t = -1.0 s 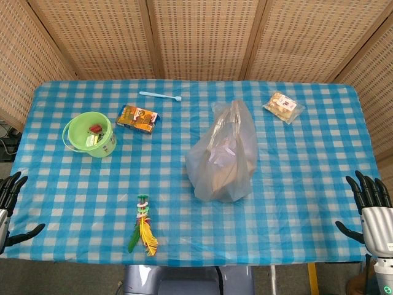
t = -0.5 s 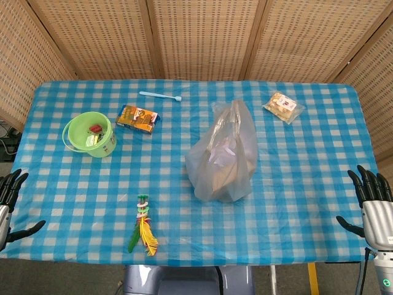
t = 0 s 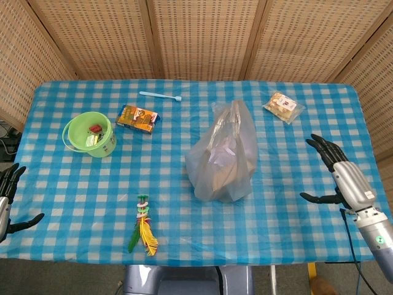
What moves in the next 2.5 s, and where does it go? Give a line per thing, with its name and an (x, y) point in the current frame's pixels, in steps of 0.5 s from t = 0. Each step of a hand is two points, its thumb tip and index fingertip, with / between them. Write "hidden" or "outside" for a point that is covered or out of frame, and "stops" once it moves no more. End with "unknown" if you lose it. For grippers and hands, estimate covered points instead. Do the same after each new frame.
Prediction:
translucent plastic bag with contents: (223, 157) (223, 157) (220, 155) (210, 156) (204, 165) (204, 165)
left robot hand: (44, 214)/(25, 167) (39, 208)/(18, 162) (36, 206)/(13, 160) (33, 204)/(10, 158) stops
right robot hand: (301, 194)/(306, 141) (243, 181)/(240, 125) (206, 173)/(195, 122) (179, 159)/(173, 124) (173, 147)/(182, 133) (182, 130)/(190, 131)

